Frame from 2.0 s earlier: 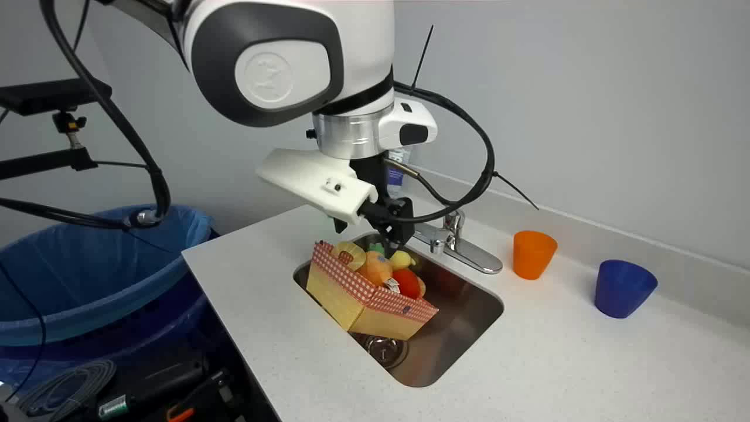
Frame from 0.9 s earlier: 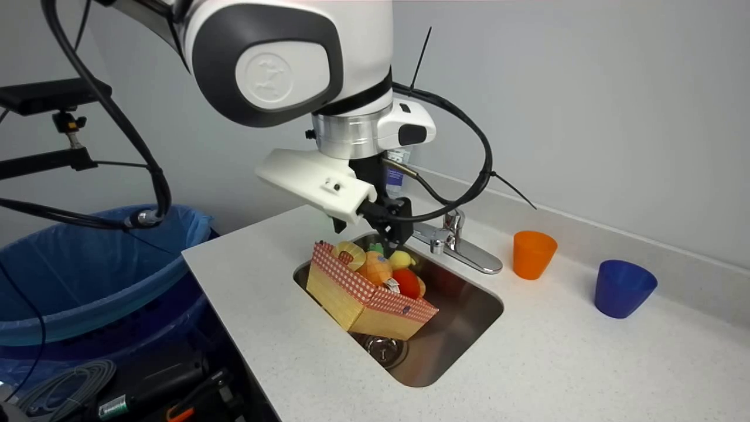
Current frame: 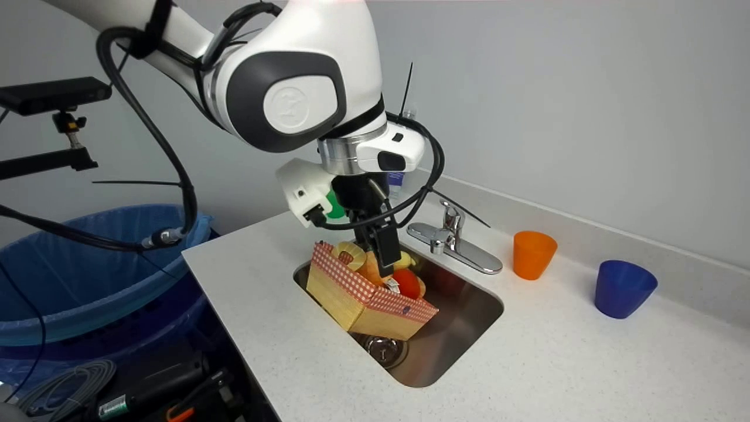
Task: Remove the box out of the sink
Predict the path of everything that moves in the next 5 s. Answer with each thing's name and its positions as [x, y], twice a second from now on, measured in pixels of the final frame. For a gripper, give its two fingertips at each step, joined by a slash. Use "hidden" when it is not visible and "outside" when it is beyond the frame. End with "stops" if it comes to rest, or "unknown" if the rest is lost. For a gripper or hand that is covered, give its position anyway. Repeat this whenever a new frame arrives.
yellow box with red checkered rim: [369, 293] [369, 293] [369, 293] [368, 293] [367, 293] [367, 293] [367, 294] [368, 294] [364, 282] [370, 294] [378, 309]
yellow plush banana: [400, 260] [400, 260] [400, 260] [399, 260] [397, 259] [395, 257] [390, 253] [386, 249] hidden hidden hidden
red plush apple: [404, 285] [404, 285] [404, 285] [404, 284] [403, 283] [401, 281] [400, 277] [398, 273] hidden hidden [415, 309]
gripper: [386, 273]/[364, 243] [363, 291]/[358, 257] [366, 280]/[369, 246] [355, 292]/[363, 260] [342, 298]/[349, 268] [344, 302]/[338, 272] [342, 296]/[335, 284] [343, 292]/[336, 284] [356, 269]/[348, 261] [366, 240]/[356, 234] [391, 282]/[379, 273]

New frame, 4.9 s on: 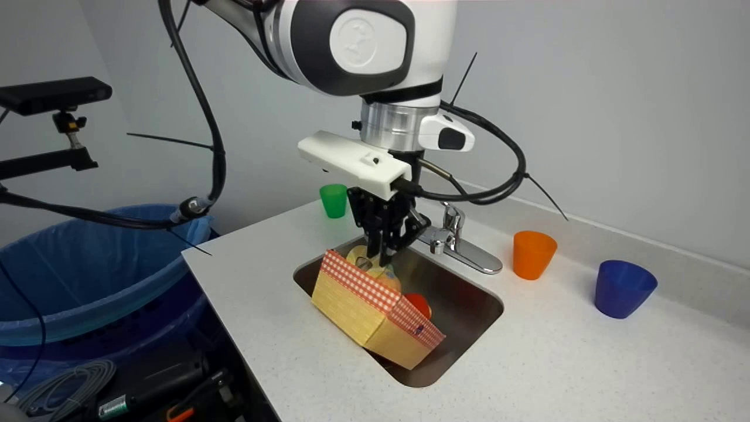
yellow box with red checkered rim: [376, 309] [383, 306] [391, 303] [397, 300] [397, 300] [397, 300] [397, 300] [390, 294] [375, 291] [373, 295] [394, 307]
red plush apple: [415, 309] hidden hidden hidden hidden hidden hidden hidden hidden hidden [360, 267]
gripper: [386, 265]/[374, 258] [398, 303]/[385, 293] [411, 287]/[400, 278] [417, 281]/[393, 255] [413, 275]/[397, 244] [411, 278]/[401, 247] [411, 284]/[404, 253] [395, 279]/[387, 255] [371, 274]/[362, 264] [375, 284]/[370, 280] [406, 304]/[400, 301]

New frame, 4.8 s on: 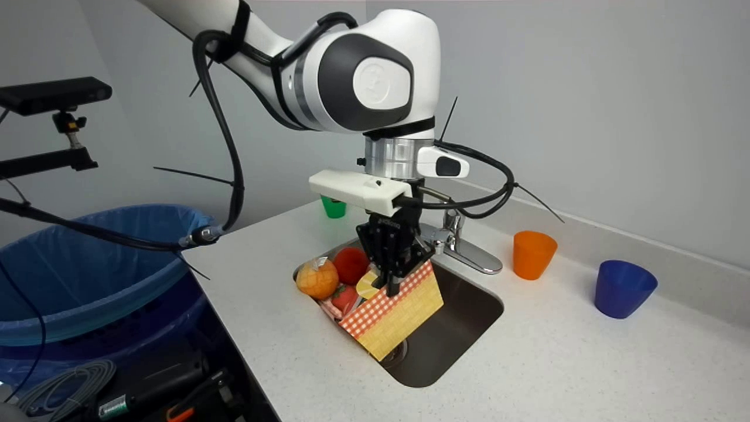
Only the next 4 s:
yellow box with red checkered rim: [381, 302] [413, 315] [445, 327] [469, 340] [481, 354] [499, 362] [520, 366] [530, 369] [539, 373]
plush pineapple: [318, 279] [335, 302] [353, 325] [364, 340] stops
red plush apple: [350, 265] [375, 270] [401, 275] [421, 277] [434, 279] [450, 286] [470, 293] [485, 312] [500, 331]
plush watermelon slice: hidden hidden hidden [445, 318] [456, 333] [475, 344] [502, 348] [513, 365] [524, 381]
pink plush strawberry: [343, 299] [366, 304] [389, 309] [407, 311] [414, 313] [426, 321] [444, 329] [449, 336] [454, 342]
gripper: [392, 294]/[387, 292] [424, 317]/[419, 314] [477, 332]/[471, 327] [526, 350]/[518, 344] [553, 406]/[544, 397] outside/[587, 414] outside outside outside/[640, 390]

